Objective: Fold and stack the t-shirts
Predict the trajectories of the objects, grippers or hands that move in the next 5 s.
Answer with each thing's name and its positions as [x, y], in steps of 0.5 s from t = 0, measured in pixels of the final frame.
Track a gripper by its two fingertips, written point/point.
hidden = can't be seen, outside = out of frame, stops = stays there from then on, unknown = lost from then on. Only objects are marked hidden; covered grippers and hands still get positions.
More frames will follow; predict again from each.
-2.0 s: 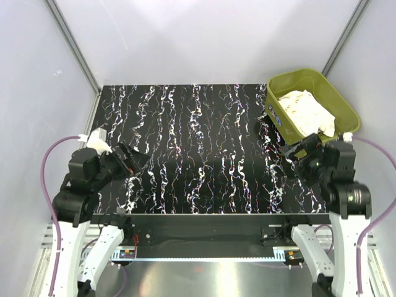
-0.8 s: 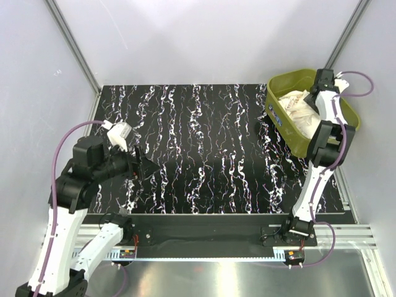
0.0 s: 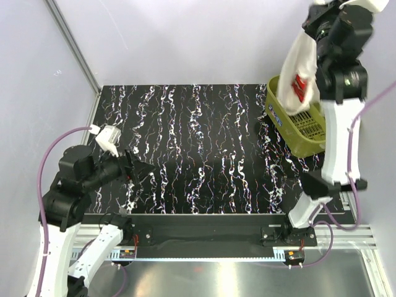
white Coca-Cola t-shirt: [299, 73] [254, 88] [203, 168] [188, 191] [188, 189] [188, 184] [215, 133] [226, 154] [219, 173] [219, 173] [216, 167]
robot's left gripper: [141, 161]/[155, 165] [136, 163]/[151, 166] [140, 162]/[155, 157] [156, 168]/[171, 162] [171, 164]/[182, 162] [171, 163]/[171, 163] [149, 87]/[149, 87] [138, 154]/[152, 151] [192, 138]/[203, 139] [206, 148]/[219, 149] [209, 160]/[209, 160]
robot's right gripper: [315, 6]/[315, 6] [240, 18]/[240, 18] [207, 164]/[222, 165] [219, 199]/[232, 200] [206, 193]/[214, 193] [203, 189]/[203, 189] [230, 86]/[230, 86] [215, 187]/[230, 185] [231, 155]/[239, 158] [225, 169]/[236, 174] [235, 160]/[243, 163]

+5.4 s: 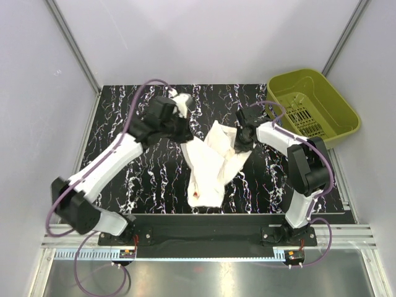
white Coca-Cola t-shirt: [214, 163] [195, 129] [189, 115] [190, 82] [185, 79] [183, 147] [188, 163] stops
robot's left gripper: [193, 137]/[193, 137] [141, 102]/[141, 102] [127, 74]/[127, 74] [108, 41]/[108, 41] [98, 31]/[98, 31] [102, 148]/[110, 143] [106, 169]/[117, 160] [130, 179]/[142, 173] [135, 166]/[142, 163] [137, 168]/[143, 166] [139, 171]/[142, 170]
robot's right gripper: [237, 152]/[237, 152] [238, 120]/[238, 120] [247, 80]/[247, 80] [244, 24]/[244, 24] [248, 27]/[248, 27] [224, 179]/[224, 179] [229, 183]/[246, 186] [234, 170]/[243, 174] [228, 166]/[236, 170] stops

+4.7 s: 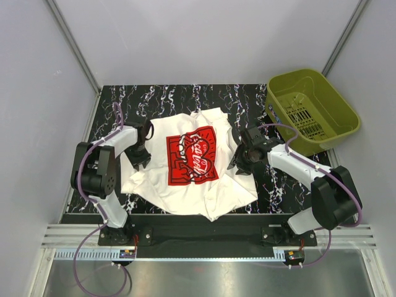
white Coca-Cola t-shirt: [188, 165] [187, 165] [186, 166] [186, 166] [186, 166] [186, 166] [186, 166] [186, 166] [185, 164] [185, 138] [185, 109]
robot's left gripper: [138, 170]/[143, 167] [140, 172]/[140, 172] [136, 174]/[136, 174] [134, 178]/[134, 178] [135, 175]/[135, 175] [137, 176]/[137, 176] [137, 176]/[137, 176] [137, 176]/[137, 176] [136, 172]/[136, 172] [115, 137]/[115, 137] [87, 81]/[87, 81]
robot's right gripper: [229, 168]/[236, 173] [229, 168]/[237, 172] [227, 167]/[236, 174] [230, 170]/[235, 174] [229, 167]/[238, 176] [229, 170]/[231, 176] [227, 170]/[229, 179] [227, 173]/[228, 180] [227, 173]/[227, 173] [238, 111]/[238, 111] [272, 46]/[272, 46]

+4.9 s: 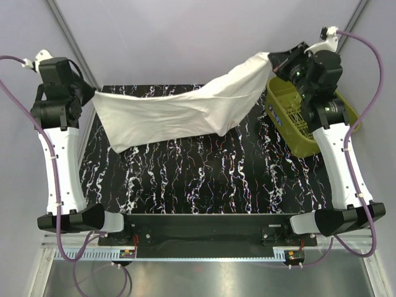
white Coca-Cola t-shirt: [184, 110] [190, 102] [196, 95] [202, 94] [207, 93] [227, 129] [220, 190] [201, 168] [197, 138] [197, 136] [203, 155]
robot's left gripper: [89, 88]/[89, 88] [87, 66]/[87, 66] [68, 49]/[68, 49] [55, 25]/[55, 25] [63, 55]/[63, 55] outside [52, 104]/[52, 104] [109, 131]/[109, 131] [110, 123]/[110, 123] [113, 121]/[113, 121] [57, 69]/[57, 69]
robot's right gripper: [271, 55]/[271, 55] [286, 12]/[286, 12] outside outside outside outside [359, 7]/[359, 7] [249, 64]/[249, 64] [241, 63]/[241, 63] [244, 67]/[244, 67] [296, 11]/[296, 11]

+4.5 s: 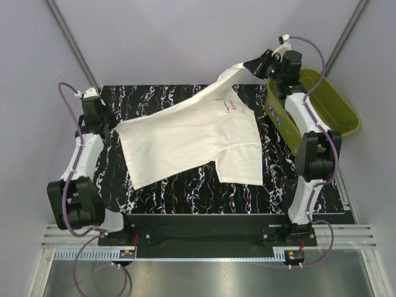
white Coca-Cola t-shirt: [197, 136] [204, 156] [211, 177] [206, 179] [201, 169] [200, 165] [200, 167] [199, 169] stops
robot's left gripper: [112, 119]/[112, 119] [51, 70]/[51, 70] outside [83, 91]/[83, 91] [118, 138]/[118, 138] [119, 137]/[119, 137] [120, 144]/[120, 144] [122, 152]/[122, 152] [123, 157]/[123, 157] stops
robot's right gripper: [245, 64]/[245, 64] [303, 12]/[303, 12] [382, 51]/[382, 51] [271, 21]/[271, 21] [242, 75]/[242, 75] [238, 85]/[238, 85] [245, 95]/[245, 95] [247, 115]/[247, 115] [249, 116]/[249, 116] [251, 119]/[251, 119] [253, 126]/[253, 126]

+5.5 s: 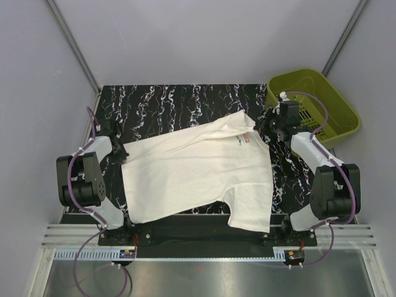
robot's left gripper: [122, 162]/[122, 162] [123, 163]/[123, 163] [121, 162]/[121, 162] [122, 165]/[122, 165] [122, 170]/[125, 168] [122, 157]/[127, 155] [131, 151]/[134, 148] [132, 152]/[134, 150] [131, 152]/[133, 151] [131, 152]/[133, 151] [131, 156]/[136, 152]
robot's right gripper: [255, 128]/[255, 128] [256, 129]/[256, 129] [257, 129]/[257, 129] [258, 127]/[258, 127] [259, 135]/[259, 135] [258, 135]/[265, 139] [242, 108]/[252, 110] [240, 109]/[248, 111] [242, 115]/[244, 115] [246, 115]/[246, 115] [247, 112]/[258, 113]

